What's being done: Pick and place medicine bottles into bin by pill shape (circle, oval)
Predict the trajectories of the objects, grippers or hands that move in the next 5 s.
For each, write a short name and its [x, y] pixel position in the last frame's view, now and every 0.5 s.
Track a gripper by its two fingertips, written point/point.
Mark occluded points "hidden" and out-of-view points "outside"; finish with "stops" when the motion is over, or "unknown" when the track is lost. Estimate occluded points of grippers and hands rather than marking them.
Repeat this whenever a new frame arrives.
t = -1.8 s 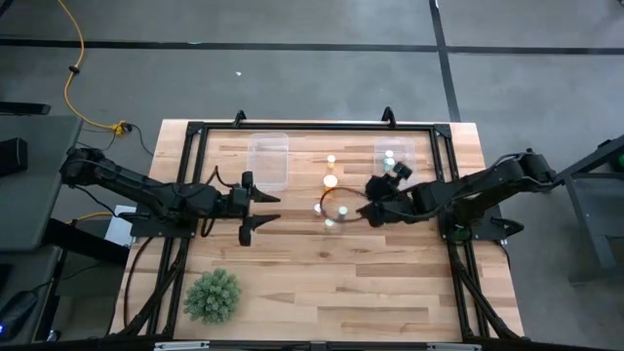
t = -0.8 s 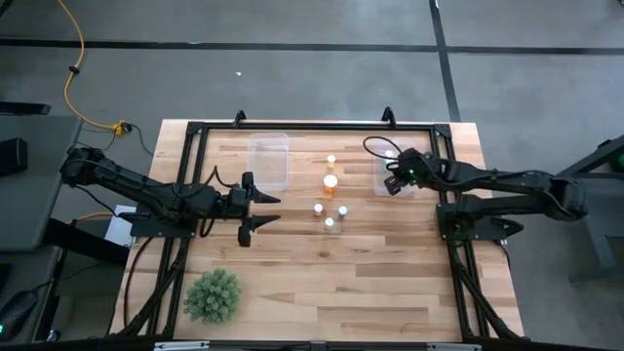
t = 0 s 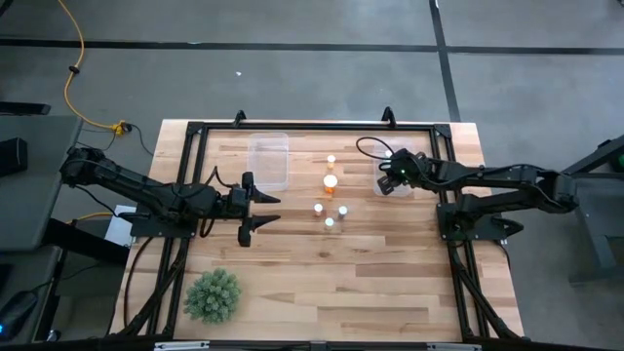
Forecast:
robot's right gripper: [387, 171]/[391, 168] [385, 173]/[393, 168] [374, 167]/[381, 160] [356, 194]/[357, 183] [355, 195]/[357, 185] [349, 188]/[352, 179] [332, 159]/[340, 154] [325, 159]/[334, 154] stops

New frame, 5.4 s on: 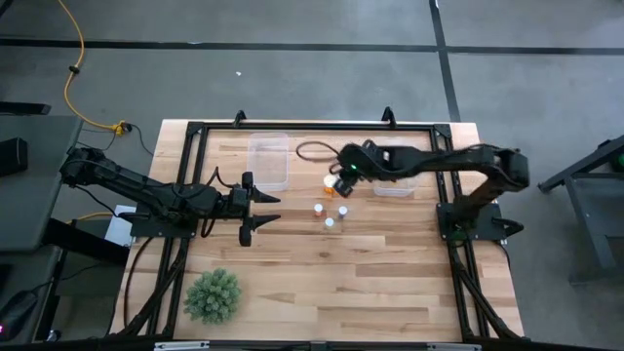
robot's right gripper: [340, 171]/[344, 165] [379, 176]/[384, 171] [401, 159]/[408, 156] [398, 151]/[405, 149] [398, 154]/[405, 152] [396, 157]/[403, 155] [397, 158]/[404, 156] [395, 157]/[405, 155] [388, 142]/[398, 139] [359, 185]/[361, 175] [359, 186]/[361, 175]

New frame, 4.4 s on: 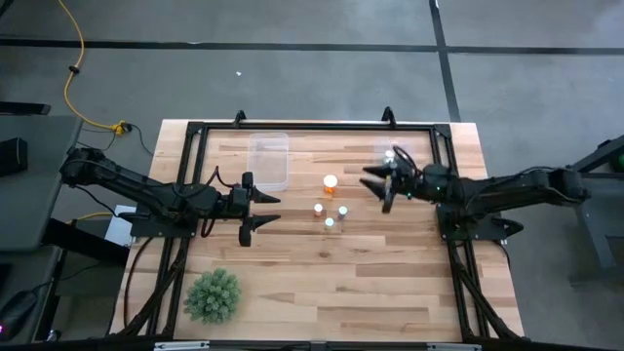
large orange bottle with white cap: [330, 184] [330, 184] [330, 184] [330, 184] [330, 184] [330, 184] [330, 184] [330, 184] [330, 184] [330, 184] [312, 178]
robot's left gripper: [281, 202]/[281, 216] [281, 202]/[281, 216] [280, 201]/[281, 215] [290, 206]/[290, 220] [304, 207]/[305, 220] [281, 196]/[283, 211] [278, 197]/[280, 211] [279, 200]/[281, 213] [279, 200]/[281, 213] [279, 200]/[281, 213] [261, 195]/[263, 209]
robot's right gripper: [359, 178]/[363, 168] [359, 186]/[361, 175] [359, 186]/[361, 175] [359, 186]/[361, 176] [352, 186]/[356, 177] [333, 181]/[340, 172] [324, 181]/[334, 169] [327, 186]/[337, 174] [324, 185]/[334, 174] [322, 186]/[330, 176] [306, 179]/[312, 170]

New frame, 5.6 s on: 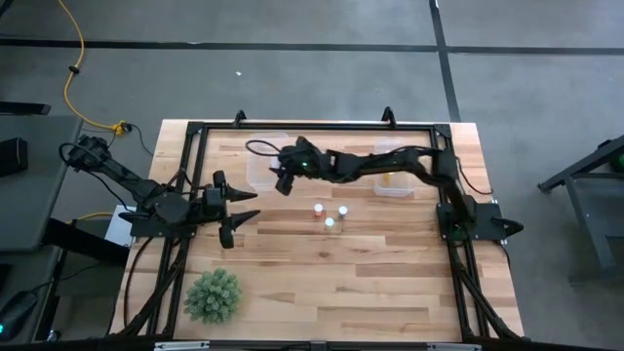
robot's left gripper: [258, 196]/[260, 210] [258, 196]/[260, 211] [258, 196]/[260, 211] [258, 196]/[261, 211] [258, 197]/[261, 212] [268, 196]/[268, 211] stops
robot's right gripper: [272, 167]/[277, 157] [271, 169]/[276, 160] [273, 171]/[279, 162] [271, 172]/[278, 159] [295, 165]/[302, 149] [332, 200]/[336, 182] [336, 203]/[339, 185] [339, 207]/[343, 189] [344, 208]/[350, 193] [340, 212]/[345, 197] [341, 214]/[344, 200]

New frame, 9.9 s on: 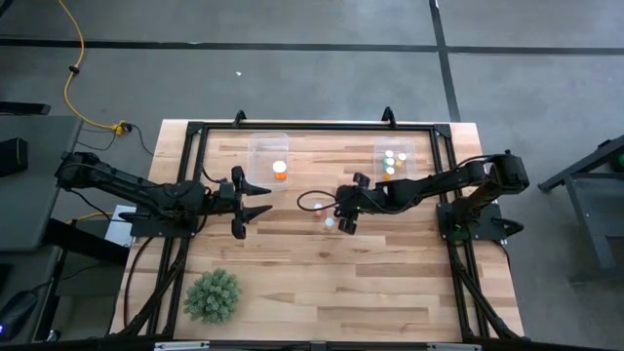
small dark bottle with white cap: hidden hidden hidden hidden hidden hidden [338, 205] [330, 194] [316, 177] [297, 158] [286, 146]
robot's right gripper: [336, 207]/[338, 199] [338, 213]/[342, 200] [340, 215]/[344, 203] [339, 213]/[343, 202] [340, 211]/[342, 204] [337, 212]/[338, 206] [337, 204]/[338, 197] [322, 194]/[324, 187] [313, 181]/[315, 174] [287, 159]/[289, 152] [282, 148]/[285, 143]

